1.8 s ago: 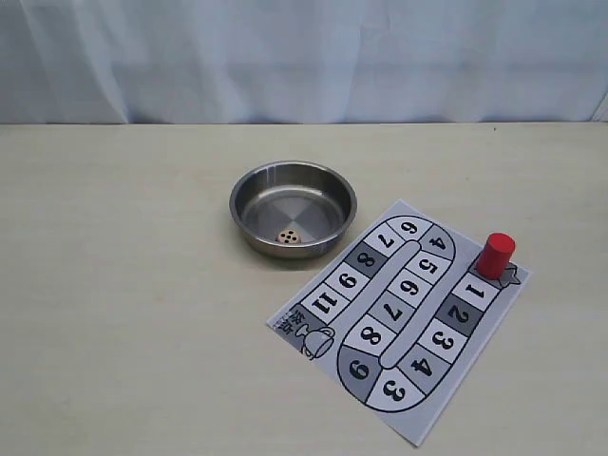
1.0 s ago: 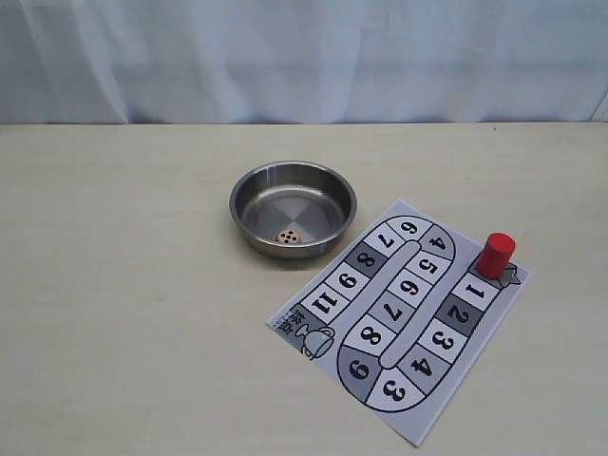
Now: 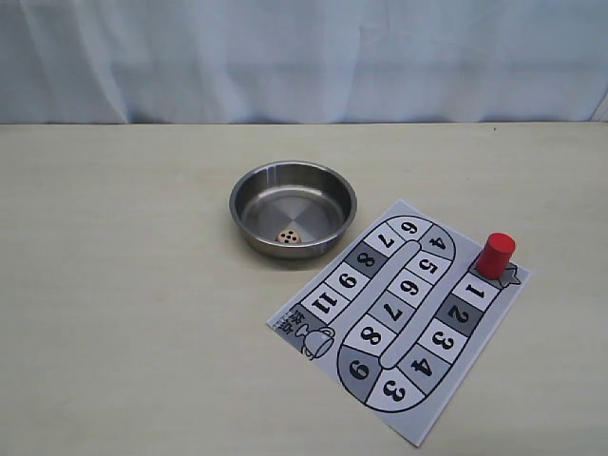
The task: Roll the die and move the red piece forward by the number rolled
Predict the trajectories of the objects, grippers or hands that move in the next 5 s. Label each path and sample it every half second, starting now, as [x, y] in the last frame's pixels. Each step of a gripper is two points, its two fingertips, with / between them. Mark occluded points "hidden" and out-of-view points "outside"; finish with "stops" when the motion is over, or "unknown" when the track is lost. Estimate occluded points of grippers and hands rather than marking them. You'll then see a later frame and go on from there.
wooden die: [289, 239] [289, 239] [289, 239] [289, 239] [289, 239] [289, 239] [292, 238] [295, 237] [306, 204] [417, 220] [558, 264]
robot's right gripper: outside [490, 118]/[531, 110] [348, 144]/[383, 137] [297, 181]/[333, 180] [275, 217]/[311, 219] [270, 223]/[304, 226] [272, 234]/[309, 236] [278, 235]/[304, 237] [276, 191]/[302, 190] [381, 206]/[409, 196] [530, 255]/[564, 245]

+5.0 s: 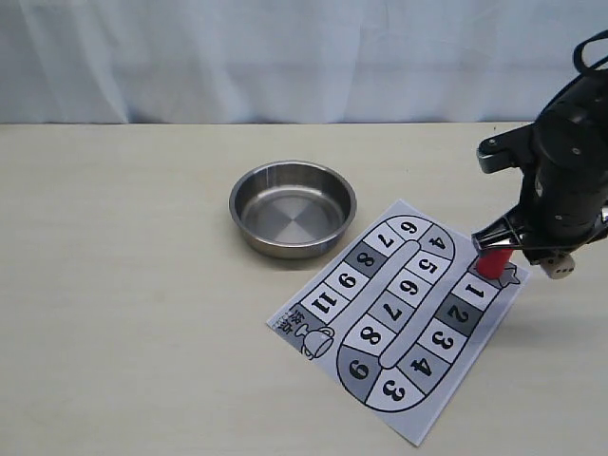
wooden die: [558, 264] [543, 278] [477, 274] [411, 270] [358, 266] stops
robot's right gripper: [530, 255]/[564, 245] [517, 267]/[550, 259] [426, 268]/[470, 264] [407, 263]/[472, 252] [420, 264]/[484, 250] [414, 254]/[430, 250] [396, 284]/[399, 283] [372, 286]/[374, 285] [377, 284]/[380, 282] [382, 259]/[385, 258] [439, 211]/[476, 203]

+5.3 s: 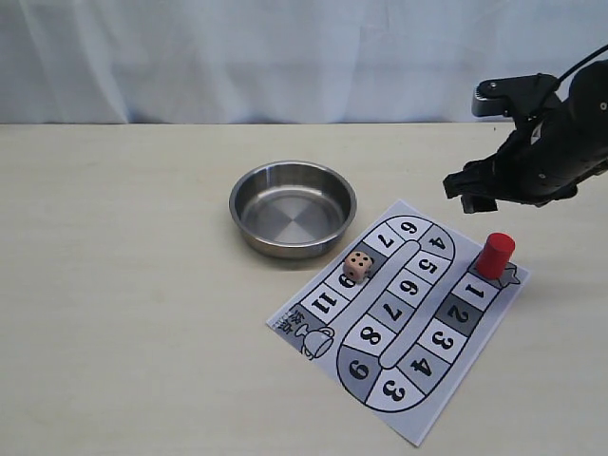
red cylinder game piece: [495, 256] [495, 256] [495, 256] [492, 254] [485, 252] [485, 270] [482, 264] [454, 289] [437, 297] [438, 314] [426, 323]
robot's right gripper: [465, 205]/[518, 197] [476, 218]/[529, 213] [475, 245]/[527, 248] [482, 254]/[513, 256] [468, 248]/[500, 251] [469, 270]/[500, 273] [464, 250]/[496, 252] [442, 293]/[474, 292] [417, 293]/[449, 288] [422, 327]/[454, 323] [405, 323]/[438, 315]

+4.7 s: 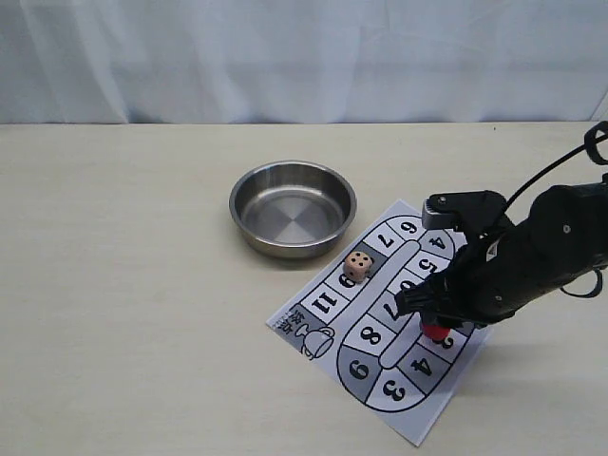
red cylinder game piece: [440, 318] [416, 327] [421, 338] [423, 345] stops
robot's right gripper: [422, 315]/[455, 311] [398, 327]/[430, 318] [407, 343]/[438, 333] [405, 354]/[436, 344] [403, 367]/[445, 353] [384, 319]/[437, 303] [447, 252]/[451, 251] [541, 243]/[545, 243] [551, 233]/[555, 232] outside outside

